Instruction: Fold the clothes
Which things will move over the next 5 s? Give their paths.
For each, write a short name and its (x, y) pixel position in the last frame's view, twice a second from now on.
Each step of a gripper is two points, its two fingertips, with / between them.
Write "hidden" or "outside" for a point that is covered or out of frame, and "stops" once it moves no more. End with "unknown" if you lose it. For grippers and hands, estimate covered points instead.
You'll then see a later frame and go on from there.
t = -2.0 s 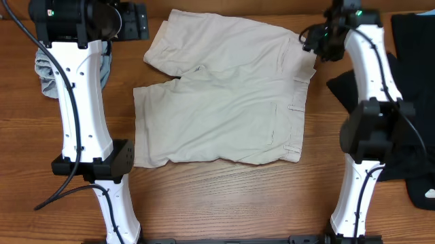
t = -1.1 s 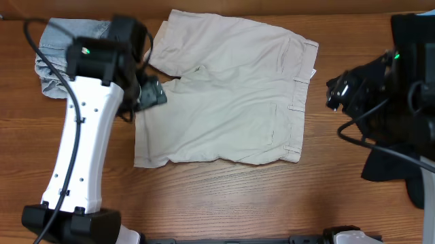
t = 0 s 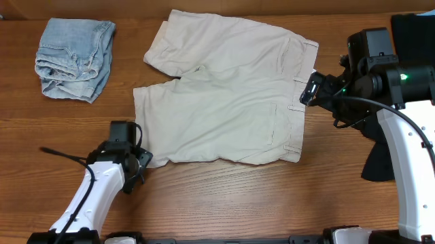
beige shorts: (226, 94) (226, 94) (226, 94) (226, 93) (226, 92) (226, 93) (224, 98) (223, 103) (222, 106) (223, 108) (227, 96)
robot's left gripper: (128, 181)/(141, 159) (135, 173)/(144, 156) (139, 160)/(140, 159) (136, 136)/(136, 136) (134, 132)/(134, 131) (133, 129)/(133, 129) (110, 102)/(110, 102) (91, 98)/(91, 98) (117, 77)/(118, 77) (148, 55)/(148, 55) (152, 39)/(152, 39)
robot's right gripper: (301, 99)/(336, 115) (298, 100)/(333, 115) (300, 103)/(332, 118) (286, 128)/(313, 144) (279, 151)/(296, 166) (287, 160)/(288, 160) (308, 134)/(308, 134) (315, 147)/(315, 147) (308, 160)/(308, 160) (305, 139)/(305, 139) (311, 117)/(311, 117)

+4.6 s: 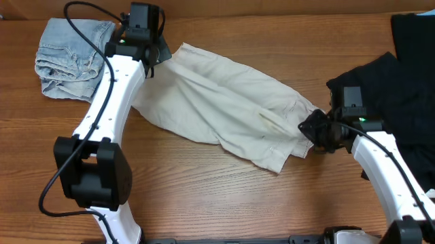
beige shorts: (224, 108) (228, 93) (232, 78) (220, 82) (208, 85) (198, 44) (216, 45) (230, 79) (229, 89) (220, 92) (205, 102)
robot's left gripper: (150, 50)/(150, 50) (150, 37)/(151, 37) (118, 2)/(118, 2) (34, 24)/(35, 24) (20, 52)/(20, 52) outside (97, 14)/(98, 14) (155, 91)/(155, 91) (145, 101)/(145, 101) (106, 70)/(107, 70) (96, 79)/(96, 79)
robot's right gripper: (306, 131)/(306, 131) (314, 111)/(314, 111) (333, 87)/(333, 87) (366, 67)/(366, 68) (324, 56)/(324, 56) outside (328, 25)/(328, 25) (322, 103)/(322, 103) (305, 138)/(305, 138) (291, 132)/(292, 132) (281, 145)/(282, 145)

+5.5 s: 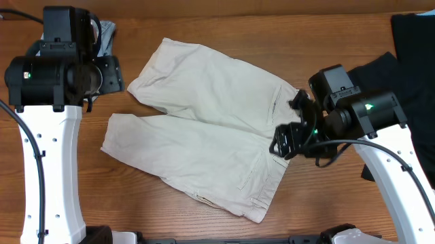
beige shorts: (206, 131) (207, 130) (208, 130) (208, 130) (208, 130) (202, 133) (201, 134) (209, 119) (213, 114) stops
robot's left gripper: (84, 82)/(114, 76) (125, 38)/(152, 38) (150, 58)/(171, 61) (132, 80)/(155, 82) (134, 93)/(140, 93) (105, 115)/(122, 113) (98, 87)/(128, 82) (105, 53)/(136, 48) (95, 41)/(131, 35) (47, 30)/(98, 16) (67, 117)/(109, 94)
robot's right gripper: (271, 152)/(298, 153) (286, 94)/(315, 101) (286, 99)/(313, 108) (285, 100)/(311, 108) (284, 99)/(311, 108) (283, 84)/(307, 91) (274, 92)/(289, 97) (283, 64)/(284, 64) (287, 44)/(314, 52) (297, 51)/(334, 56) (312, 106)/(352, 127)

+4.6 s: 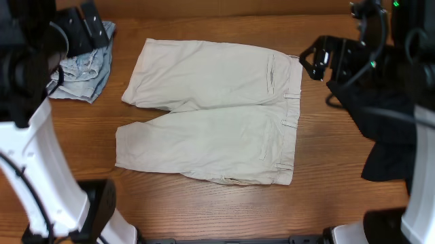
robot's left gripper: (45, 38)/(96, 22) (76, 130)/(114, 105) (109, 164)/(129, 137) (129, 160)/(138, 134) (131, 180)/(142, 151) (131, 190)/(141, 162) (122, 181)/(128, 154) (123, 171)/(126, 156) (131, 167)/(131, 166) (134, 159)/(134, 159) (131, 152)/(131, 152)
robot's right gripper: (301, 60)/(340, 67) (308, 117)/(347, 140) (288, 125)/(322, 147) (284, 124)/(315, 146) (283, 129)/(314, 151) (283, 128)/(314, 149) (283, 127)/(314, 148) (282, 126)/(313, 147) (277, 141)/(306, 160) (263, 170)/(288, 186) (277, 186)/(278, 186)

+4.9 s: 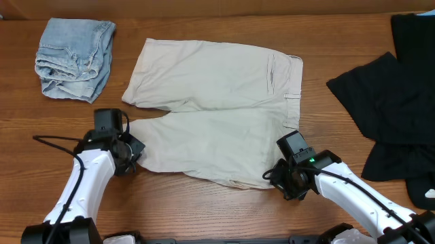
beige shorts: (217, 114) (221, 104) (224, 108) (221, 114) (217, 111) (221, 99) (224, 96) (225, 96) (225, 96) (226, 96) (226, 100)
robot's left gripper: (133, 156)/(133, 156) (119, 126)/(120, 126) (104, 120)/(104, 120) (117, 106)/(117, 106) (135, 73)/(136, 72) (144, 50)/(145, 50) (121, 57)/(146, 39) (119, 78)/(151, 70) (135, 97)/(163, 96) (151, 92)/(169, 92) (163, 98)/(163, 98)
robot's right gripper: (273, 184)/(280, 189) (294, 156)/(295, 157) (309, 153)/(309, 153) (305, 148)/(306, 148) (297, 113)/(297, 113) (303, 89)/(304, 89) (305, 60)/(332, 75) (286, 73)/(315, 81) (282, 87)/(310, 93) (283, 87)/(309, 93) (295, 89)/(295, 89)

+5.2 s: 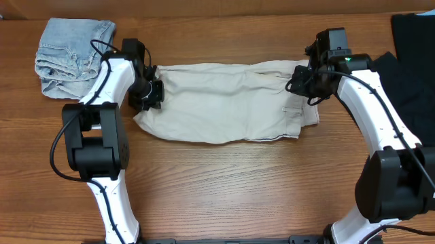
beige shorts: (226, 102) (213, 98) (210, 94) (192, 85) (205, 89) (226, 93) (237, 93) (240, 92) (240, 92) (239, 92) (236, 92)
robot's left gripper: (158, 107)/(158, 106) (142, 87)/(143, 87) (148, 70)/(149, 70) (141, 49)/(141, 49) (179, 54)/(180, 54) (235, 62)/(235, 62) (261, 73)/(265, 75) (255, 72)/(284, 84) (238, 83)/(263, 103) (253, 104)/(271, 124) (262, 115)/(277, 137)
robot's right gripper: (294, 89)/(294, 89) (286, 94)/(286, 94) (281, 94)/(281, 94) (275, 97)/(275, 97) (271, 96)/(271, 96) (271, 95)/(271, 95) (271, 93)/(271, 93) (315, 62)/(317, 64) (315, 66)/(329, 76) (315, 68)/(331, 79) (314, 70)/(331, 81)

